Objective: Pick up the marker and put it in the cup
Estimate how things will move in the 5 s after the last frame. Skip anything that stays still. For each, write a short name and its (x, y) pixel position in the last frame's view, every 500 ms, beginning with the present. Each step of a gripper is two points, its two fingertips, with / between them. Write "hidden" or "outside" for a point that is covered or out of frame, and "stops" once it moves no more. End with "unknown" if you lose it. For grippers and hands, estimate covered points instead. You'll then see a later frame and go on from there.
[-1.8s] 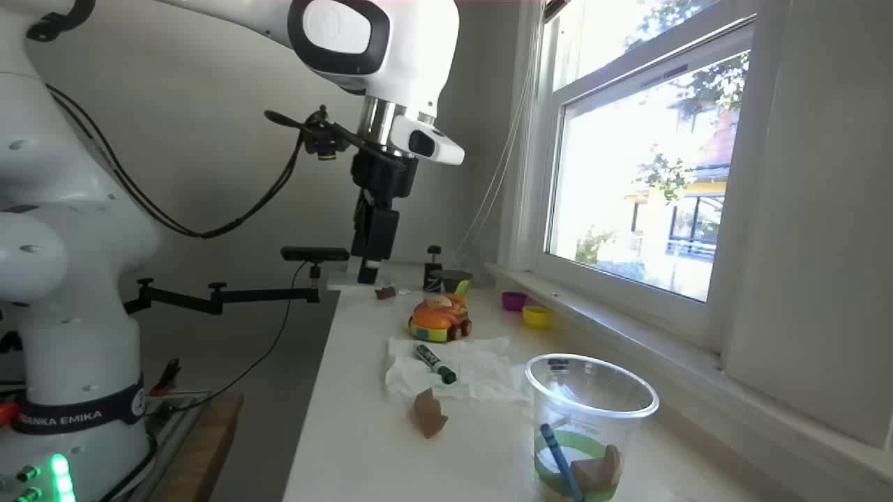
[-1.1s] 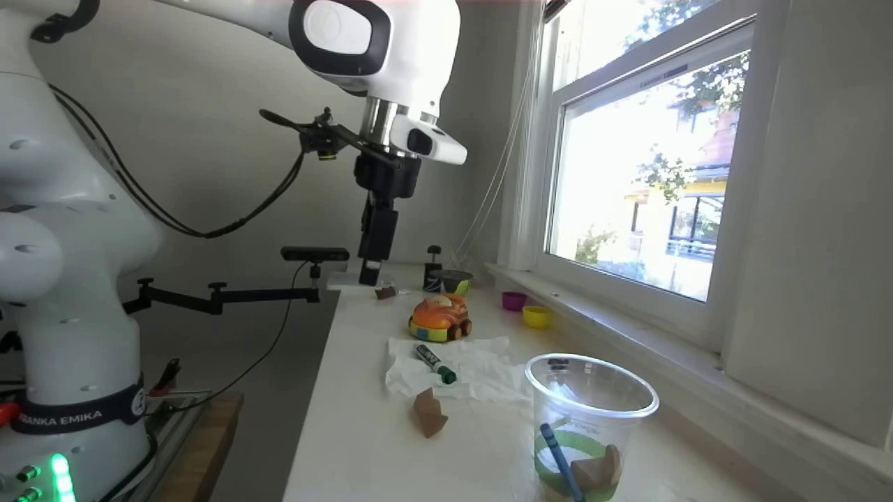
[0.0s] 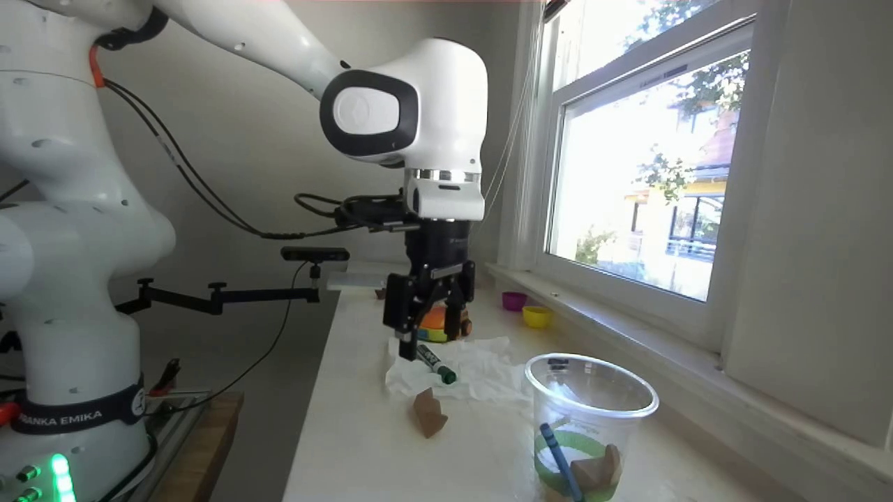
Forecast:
green marker: (435, 364) (436, 364) (438, 368) (438, 367) (440, 365) (451, 353) (474, 298) (548, 198) (657, 204) (721, 274) (669, 260)
gripper: (407, 358)/(448, 337) (413, 378)/(451, 371) (415, 383)/(456, 386) (411, 370)/(461, 381) (429, 375)/(444, 379) (444, 364)/(457, 367) (469, 310)/(485, 313) (561, 171)/(581, 179) (709, 166)/(722, 182) (768, 236)/(767, 252) (707, 224)/(707, 237)

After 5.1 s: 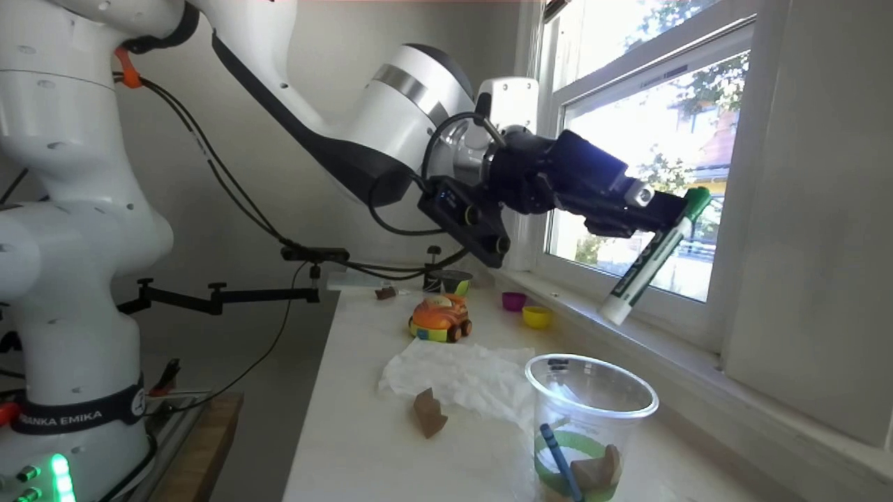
green marker: (656, 257) (591, 276) (569, 319) (580, 313) (580, 306) (584, 268) (607, 236) (604, 293) (594, 372) (585, 395) (573, 400)
clear plastic cup: (586, 432) (586, 432) (589, 432) (602, 431) (605, 429) (589, 426) (586, 425) (586, 425) (573, 417) (577, 418) (565, 410)
gripper: (683, 216)/(685, 228) (609, 244)/(619, 253) (598, 275)/(610, 281) (632, 255)/(642, 260) (594, 277)/(605, 280) (593, 246)/(603, 248) (627, 195)/(640, 198) (624, 248)/(640, 251) (618, 344)/(632, 346) (609, 371)/(621, 372) (629, 302)/(662, 308)

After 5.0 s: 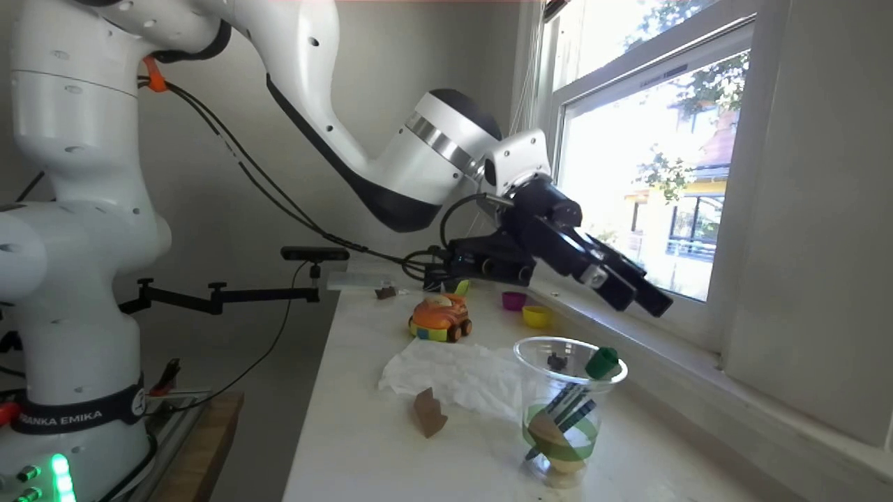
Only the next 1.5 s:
gripper: (629, 302)/(662, 308) (608, 247)/(656, 253) (559, 225)/(595, 222) (520, 242)/(544, 228)

